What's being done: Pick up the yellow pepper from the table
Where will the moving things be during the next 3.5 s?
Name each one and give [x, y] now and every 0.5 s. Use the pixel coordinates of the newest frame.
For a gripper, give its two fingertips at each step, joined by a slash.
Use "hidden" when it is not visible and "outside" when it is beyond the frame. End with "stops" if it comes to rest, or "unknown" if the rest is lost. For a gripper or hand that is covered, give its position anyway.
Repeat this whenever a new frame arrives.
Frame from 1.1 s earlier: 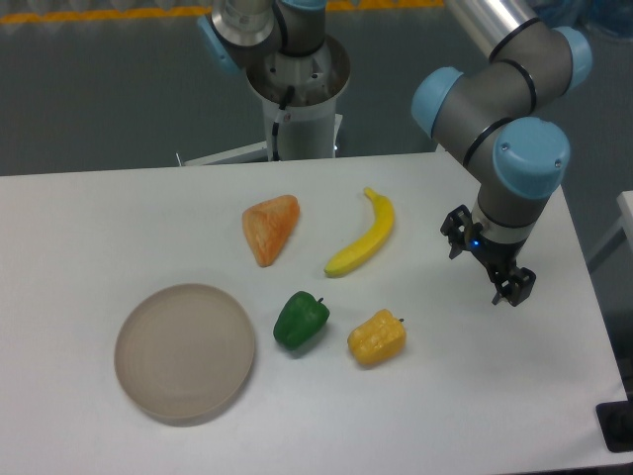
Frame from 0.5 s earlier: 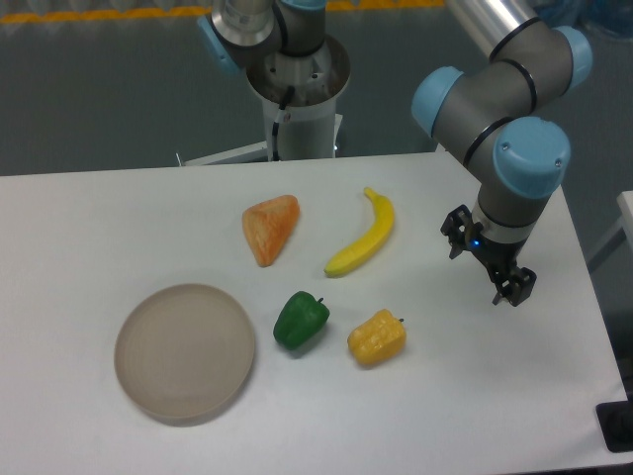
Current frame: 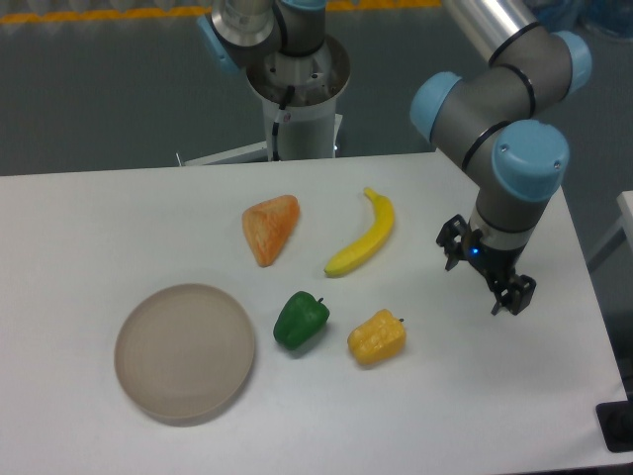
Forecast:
yellow bell pepper: [377, 337] [377, 337] [377, 337] [378, 341] [406, 320] [450, 282] [460, 276] [470, 269]
gripper: [502, 305]/[458, 265] [447, 361]/[405, 320] [404, 351]/[369, 310] [396, 353]/[364, 313] [406, 328]/[406, 328] [458, 277]/[457, 277] [481, 265]/[480, 264] [479, 267]/[477, 265]

